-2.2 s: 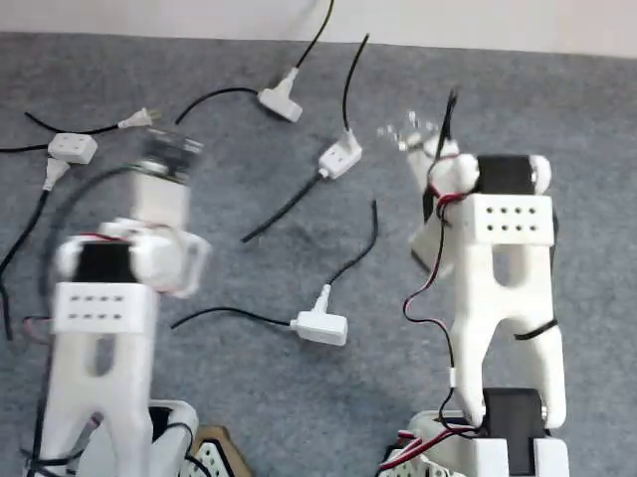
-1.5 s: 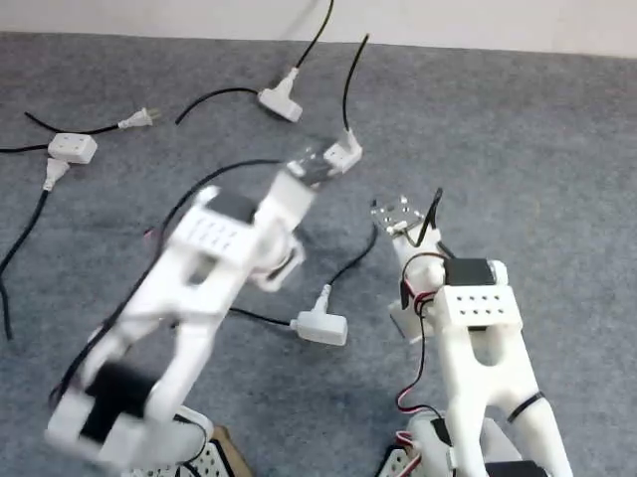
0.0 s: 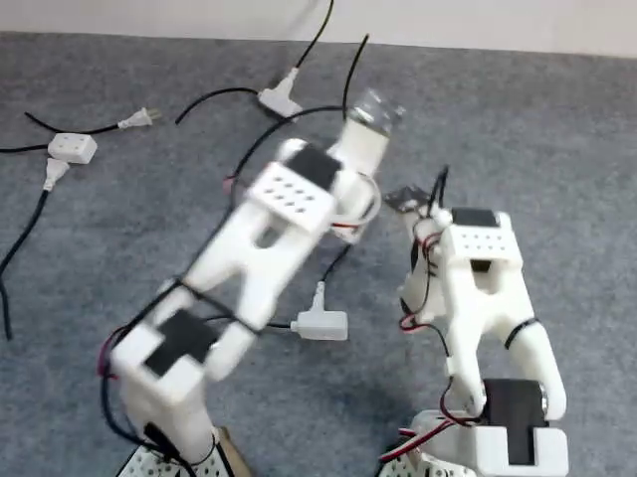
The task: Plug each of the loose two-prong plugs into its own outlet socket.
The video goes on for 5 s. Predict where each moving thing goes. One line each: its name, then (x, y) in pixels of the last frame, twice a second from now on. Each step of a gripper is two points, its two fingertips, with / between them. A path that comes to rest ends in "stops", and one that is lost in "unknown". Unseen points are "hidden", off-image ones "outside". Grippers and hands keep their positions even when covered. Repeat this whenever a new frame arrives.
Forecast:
white socket with inserted plug: (320, 322) (320, 322) (320, 322) (320, 322) (320, 322) (308, 281) (293, 230) (278, 179) (282, 176) (287, 174) (287, 174)
left gripper: (345, 229)/(323, 217) (269, 221)/(247, 212) (270, 234)/(247, 224) (320, 270)/(296, 259) (327, 293)/(306, 282) (317, 257)/(298, 248) (306, 208)/(290, 199) (295, 159)/(281, 151) (176, 163)/(155, 162) (58, 167)/(30, 174) (66, 173)/(42, 177)
right gripper: (410, 312)/(424, 296) (427, 284)/(443, 275) (450, 311)/(469, 310) (451, 327)/(471, 327) (450, 328)/(470, 328) (445, 329)/(465, 328) (440, 331)/(459, 329) (434, 333)/(453, 329) (429, 336)/(447, 331) (423, 340)/(441, 333) (415, 340)/(433, 332)

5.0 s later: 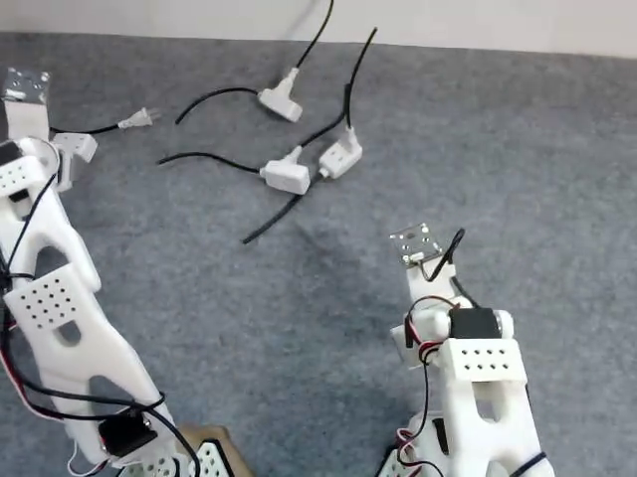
white two-prong plug: hidden hidden hidden hidden hidden (28, 169) (54, 165) (118, 157) (182, 148) (297, 195) (390, 262)
white outlet socket: (73, 146) (79, 135) hidden (62, 144) (57, 148) (55, 150) (55, 149) (57, 145) stops
left gripper: (66, 173)/(42, 177) (76, 163)/(62, 164) (102, 163)/(88, 163) (52, 171)/(38, 173) (34, 197)/(15, 194) (26, 205)/(7, 201) (54, 190)/(39, 187) (116, 179)/(102, 173) (177, 169)/(164, 159) (281, 215)/(271, 203) (372, 275)/(368, 260)
right gripper: (415, 340)/(433, 332) (415, 340)/(433, 332) (414, 344)/(432, 336) (414, 344)/(432, 336) (414, 344)/(432, 336) (414, 344)/(432, 336) (414, 346)/(432, 337) (414, 350)/(431, 341) (414, 355)/(431, 344) (443, 350)/(462, 346) (454, 348)/(473, 345)

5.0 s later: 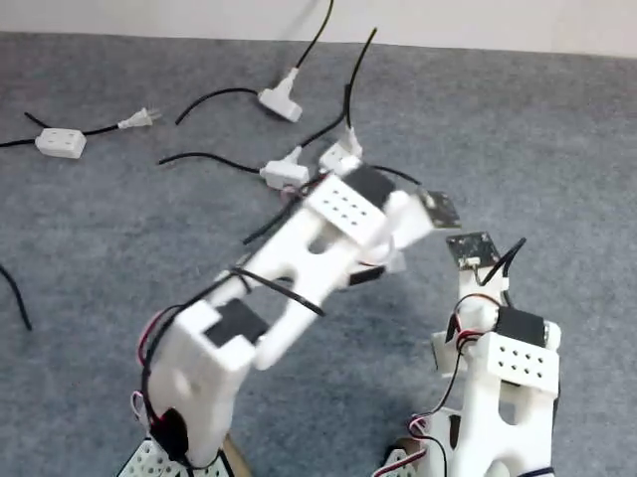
white two-prong plug: (390, 262) (441, 279) (461, 316) (456, 316) hidden hidden hidden hidden hidden hidden (454, 316)
white outlet socket: hidden hidden hidden hidden hidden hidden hidden hidden (56, 200) (199, 202) (249, 268)
left gripper: (372, 275)/(368, 260) (420, 290)/(418, 274) (430, 318)/(429, 302) (306, 222)/(293, 203) (118, 214)/(96, 193) outside outside outside (59, 220)/(37, 202) (196, 225)/(176, 201) (237, 288)/(226, 259)
right gripper: (454, 348)/(473, 345) (489, 351)/(509, 354) (494, 355)/(514, 358) (481, 351)/(501, 352) (452, 352)/(471, 347) (436, 354)/(454, 346) (436, 354)/(454, 346) (436, 354)/(454, 346) (436, 354)/(454, 346) (438, 350)/(454, 338) (439, 328)/(454, 308)

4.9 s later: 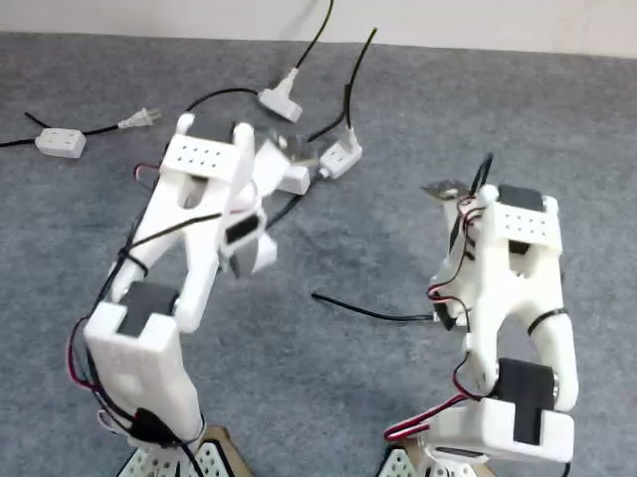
white outlet socket: (253, 256) (235, 316) (259, 314) (265, 298) (259, 310) (256, 316) stops
left gripper: (242, 277)/(229, 248) (220, 333)/(216, 301) (238, 328)/(243, 297) (243, 310)/(249, 280) (235, 323)/(242, 292) (212, 298)/(200, 265) (186, 262)/(151, 226) (179, 253)/(138, 216) (154, 253)/(112, 214) (133, 248)/(91, 208) (117, 247)/(74, 205)
right gripper: (445, 328)/(460, 308) (415, 329)/(429, 308) (415, 329)/(429, 308) (415, 329)/(429, 308) (417, 333)/(431, 310) (417, 320)/(434, 310) (416, 302)/(437, 308) (414, 308)/(440, 324) (435, 304)/(446, 338) (439, 306)/(445, 336) (440, 310)/(444, 330)

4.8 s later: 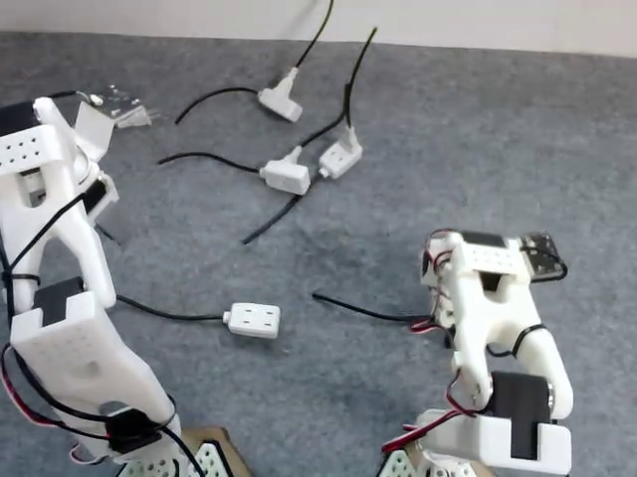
white two-prong plug: hidden hidden hidden hidden (386, 244) (331, 266) (296, 267) (294, 247) (295, 242) hidden (274, 266)
left gripper: (122, 244)/(80, 204) (111, 250)/(68, 207) (110, 252)/(68, 209) (110, 252)/(68, 209) (117, 248)/(76, 206) (121, 248)/(79, 206) (118, 228)/(71, 198) (148, 213)/(89, 199) (209, 242)/(148, 226) (228, 264)/(169, 250) (234, 256)/(165, 228)
right gripper: (439, 309)/(444, 332) (442, 309)/(445, 326) (445, 296)/(448, 312) (438, 243)/(448, 257) (394, 259)/(403, 245) (342, 279)/(347, 263) (307, 279)/(312, 264) (300, 260)/(310, 247) (292, 261)/(304, 249) (278, 278)/(289, 266) (276, 280)/(287, 268)

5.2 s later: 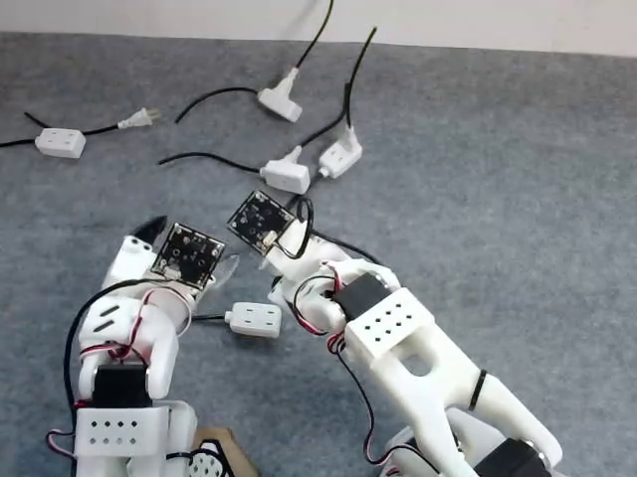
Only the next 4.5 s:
white two-prong plug: (274, 266) (263, 271) (261, 276) (259, 281) (254, 258) hidden hidden (301, 271) (298, 271) hidden
left gripper: (238, 254)/(165, 217) (230, 224)/(163, 204) (234, 235)/(171, 213) (238, 246)/(178, 223) (249, 254)/(190, 230) (249, 255)/(190, 230) (227, 243)/(164, 225) (202, 227)/(134, 220) (190, 226)/(120, 224) (171, 226)/(99, 231)
right gripper: (277, 280)/(288, 268) (264, 286)/(276, 273) (262, 291)/(274, 278) (260, 296)/(272, 282) (261, 281)/(274, 266) (273, 286)/(288, 264) (314, 296)/(330, 269) (361, 297)/(375, 271) (354, 310)/(364, 283) (332, 316)/(334, 287)

